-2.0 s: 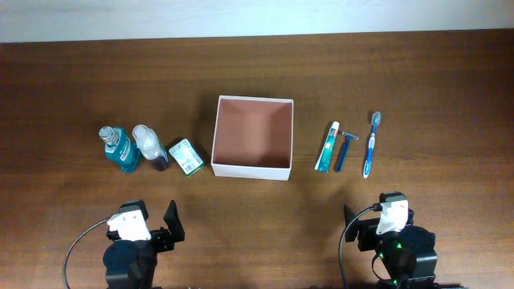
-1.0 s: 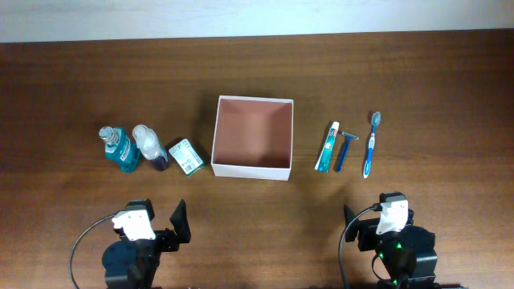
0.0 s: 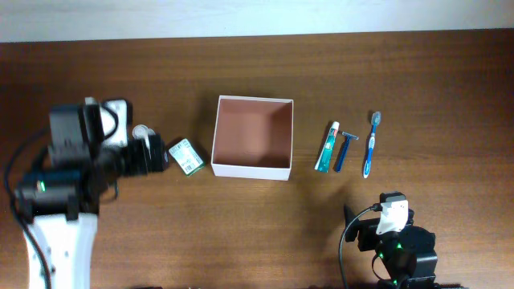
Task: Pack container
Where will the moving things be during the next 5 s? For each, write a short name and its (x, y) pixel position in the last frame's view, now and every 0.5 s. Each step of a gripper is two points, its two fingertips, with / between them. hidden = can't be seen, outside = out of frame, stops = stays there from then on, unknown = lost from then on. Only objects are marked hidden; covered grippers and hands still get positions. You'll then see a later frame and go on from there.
teal mouthwash bottle: hidden (120, 149) (120, 149) (120, 149) (115, 151) (104, 138) (164, 109) (249, 114) (275, 120) (279, 121) (281, 121)
robot's left gripper: (117, 154)/(163, 148) (106, 131)/(148, 123) (83, 142)/(124, 131) (85, 140)/(122, 133) (100, 146)/(118, 143) (95, 139)/(108, 136) (157, 95)/(174, 98) (250, 103)/(263, 108) (267, 110)/(281, 112) (251, 109)/(290, 116) (176, 94)/(220, 95)

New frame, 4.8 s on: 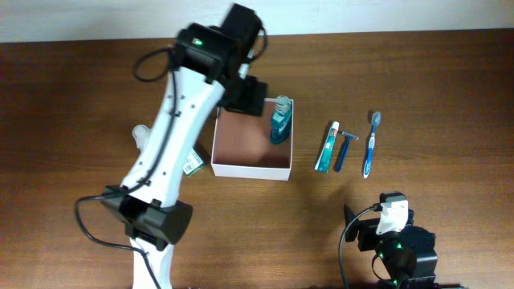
clear bottle with purple liquid: (151, 148) (151, 148) (151, 148) (152, 148) (153, 148) (196, 112) (249, 113) (253, 117) stops
robot's left gripper: (211, 102)/(255, 108) (138, 110)/(181, 104) (127, 144)/(167, 137) (147, 149)/(162, 146) (144, 144)/(161, 142) (188, 101)/(208, 101) (237, 115)/(253, 118) (234, 118)/(268, 124) (183, 97)/(222, 97) (142, 133)/(180, 122) (175, 169)/(200, 155)

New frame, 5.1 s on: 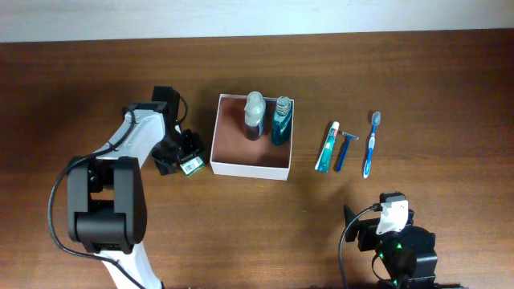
green and white soap pack: (187, 158) (180, 158) (203, 124) (226, 115) (236, 122) stops
robot's left gripper: (177, 171)/(202, 157) (178, 172)/(194, 164) (178, 119)/(196, 116) (222, 116)/(240, 119) (216, 121)/(245, 127) (172, 112)/(208, 114) (86, 110)/(142, 101) (66, 122)/(127, 111) stops
robot's right gripper: (346, 206)/(384, 200) (346, 206)/(384, 200) (346, 206)/(384, 200) (346, 206)/(384, 200) (346, 206)/(384, 200) (346, 206)/(384, 200) (337, 201)/(374, 191) (325, 203)/(354, 191) (336, 148)/(372, 151) (312, 136)/(343, 142) (316, 143)/(335, 148)

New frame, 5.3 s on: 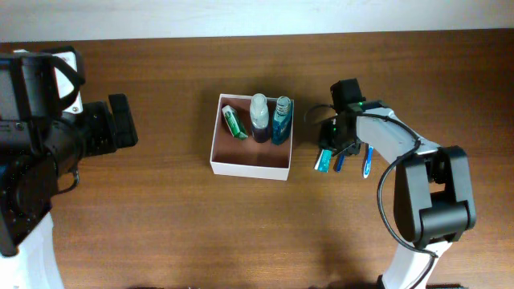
toothpaste tube: (328, 148) (332, 149) (311, 136) (284, 132) (266, 141) (251, 147) stops
robot's right gripper: (322, 145)/(335, 148) (327, 155)/(333, 156) (318, 122)/(319, 122) (252, 138)/(252, 138) (251, 160)/(256, 148) (309, 119)/(322, 115) (340, 143)/(354, 145) (344, 151)/(344, 151) (330, 143)/(331, 143) (244, 145)/(244, 145) (241, 152)/(247, 136)

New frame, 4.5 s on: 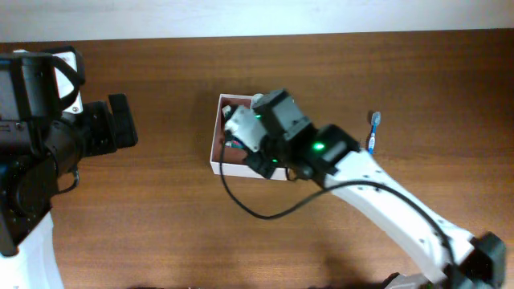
blue and white toothbrush: (371, 144) (371, 144) (371, 144) (371, 144) (372, 145) (364, 140) (307, 135) (248, 146) (252, 154) stops
robot's right gripper: (244, 145)/(244, 145) (241, 152)/(247, 136) (311, 127)/(330, 119) (382, 135)/(397, 140) (367, 144)/(377, 147) (373, 156)/(373, 156) (290, 133)/(290, 133) (247, 138)/(247, 137) (246, 162)/(265, 125) (275, 149)/(313, 118) (377, 144)/(435, 128)

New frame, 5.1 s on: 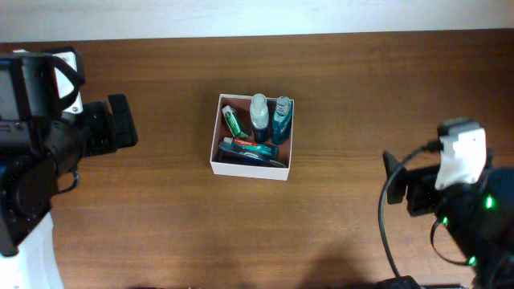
robot's left gripper: (65, 122)/(127, 111) (65, 122)/(127, 111) (65, 122)/(127, 111) (65, 122)/(127, 111) (48, 122)/(111, 107) (72, 150)/(124, 135) (117, 206)/(158, 194) (125, 210)/(164, 199) stops
robot's right gripper: (385, 152)/(443, 140) (364, 198)/(408, 192) (355, 196)/(396, 190) stops

